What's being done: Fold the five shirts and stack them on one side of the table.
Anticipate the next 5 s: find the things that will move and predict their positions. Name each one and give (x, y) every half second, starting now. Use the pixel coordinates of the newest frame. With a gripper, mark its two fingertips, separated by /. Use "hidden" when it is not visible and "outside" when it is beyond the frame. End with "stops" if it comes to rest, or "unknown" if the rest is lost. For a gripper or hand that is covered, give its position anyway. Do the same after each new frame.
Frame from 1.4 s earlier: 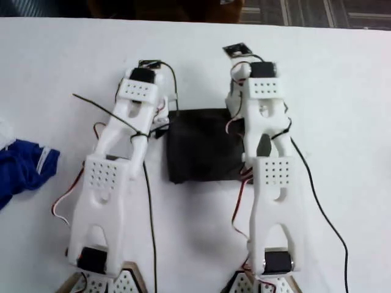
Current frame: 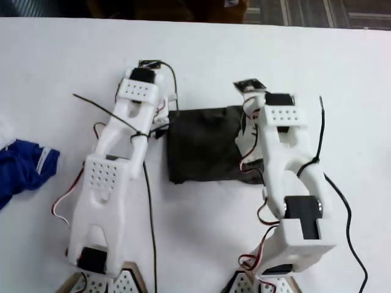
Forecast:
left gripper: (147, 133)/(158, 137) (147, 133)/(158, 137) (147, 133)/(158, 137) (139, 132)/(153, 136) (106, 133)/(127, 134) (88, 146)/(113, 146) (86, 148)/(108, 150) (84, 151)/(105, 153) (87, 164)/(109, 167) (88, 172)/(110, 175) (88, 172)/(110, 176)
right gripper: (255, 166)/(265, 164) (257, 171)/(268, 168) (265, 173)/(278, 173) (287, 166)/(302, 168) (306, 133)/(318, 135) (279, 128)/(292, 128) (260, 135)/(275, 133) (249, 143)/(267, 139) (251, 134)/(269, 132) (252, 132)/(268, 130) (252, 137)/(261, 136)

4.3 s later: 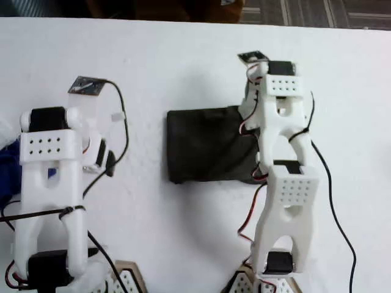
dark olive folded shirt: (217, 145) (217, 145) (219, 145) (236, 141) (285, 142) (335, 159) (358, 171) stops
left gripper: (89, 172)/(111, 175) (88, 172)/(110, 176) (88, 172)/(110, 176) (88, 172)/(110, 176) (88, 172)/(110, 176) (88, 172)/(110, 176) (88, 172)/(110, 176) (76, 167)/(98, 169) (57, 160)/(79, 158) outside outside
right gripper: (252, 129)/(270, 127) (252, 135)/(264, 133) (254, 139)/(261, 138) (272, 137)/(280, 137) (321, 141)/(328, 143) outside outside outside outside outside (262, 141)/(271, 138)

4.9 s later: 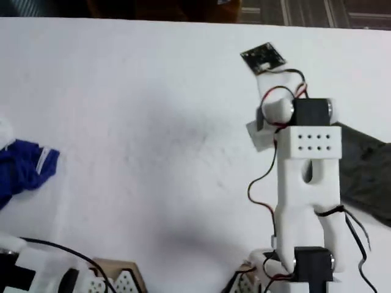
teal printed shirt: hidden hidden hidden hidden hidden hidden hidden hidden hidden (0, 164) (50, 125)

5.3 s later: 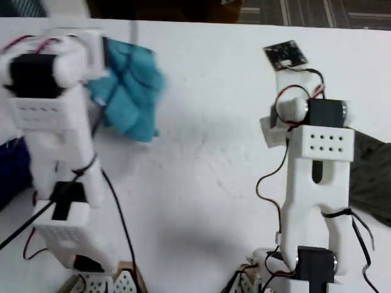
teal printed shirt: (122, 89) (154, 128) (154, 128) (154, 128) (154, 128) (161, 118) (179, 120) (191, 123) (202, 125) (208, 128) (207, 132)
left gripper: (101, 56)/(109, 56) (76, 54)/(100, 51) (64, 104)/(87, 100) (52, 154)/(75, 149) (50, 164)/(72, 159) (49, 160)/(71, 155) (57, 156)/(79, 152) (81, 148)/(101, 144) (108, 138)/(127, 137) (122, 120)/(136, 119) (117, 100)/(130, 100)
right gripper: (274, 138)/(282, 136) (278, 144)/(289, 142) (241, 136)/(251, 133) (204, 129)/(212, 124) (197, 123)/(204, 120) (201, 91)/(207, 88) (224, 92)/(230, 89) (233, 98)/(240, 94) (238, 102)/(245, 99) (241, 106)/(248, 103) (242, 115)/(249, 112)

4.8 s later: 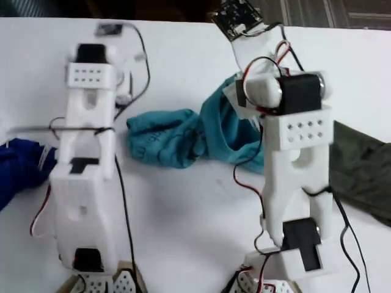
teal printed shirt: (206, 129) (208, 135) (207, 140) (206, 137) (198, 140) (189, 157) (189, 176) (191, 188) stops
left gripper: (119, 101)/(125, 101) (115, 98)/(137, 100) (141, 116)/(155, 117) (146, 114)/(152, 115) (134, 106)/(140, 107) (119, 116)/(125, 118) (121, 134)/(127, 136) (125, 150)/(131, 152) (127, 161)/(133, 162) (127, 166)/(133, 167) (126, 166)/(132, 168)
right gripper: (240, 109)/(247, 105) (245, 126)/(252, 122) (247, 135)/(254, 131) (247, 133)/(254, 129) (250, 146)/(257, 143) (259, 187)/(265, 184) (262, 205)/(270, 203) (257, 194)/(269, 191) (237, 168)/(257, 162) (229, 170)/(249, 163) (229, 172)/(244, 166)

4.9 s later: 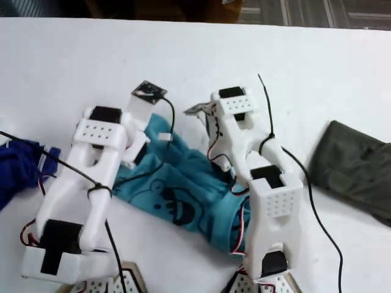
left gripper: (128, 167)/(134, 168) (120, 164)/(126, 165) (117, 162)/(123, 164) (117, 162)/(123, 164) (117, 162)/(123, 164) (117, 162)/(123, 164) (116, 162)/(122, 164) (116, 162)/(122, 164) (117, 162)/(123, 164) (116, 162)/(122, 164) (102, 162)/(108, 163)
right gripper: (229, 178)/(246, 171) (229, 151)/(237, 147) (222, 204)/(230, 200) (222, 198)/(235, 193) (224, 169)/(247, 161) (210, 177)/(234, 163) (206, 204)/(224, 192) (214, 202)/(229, 194) (229, 178)/(245, 171) (230, 177)/(255, 167) (232, 197)/(260, 186)

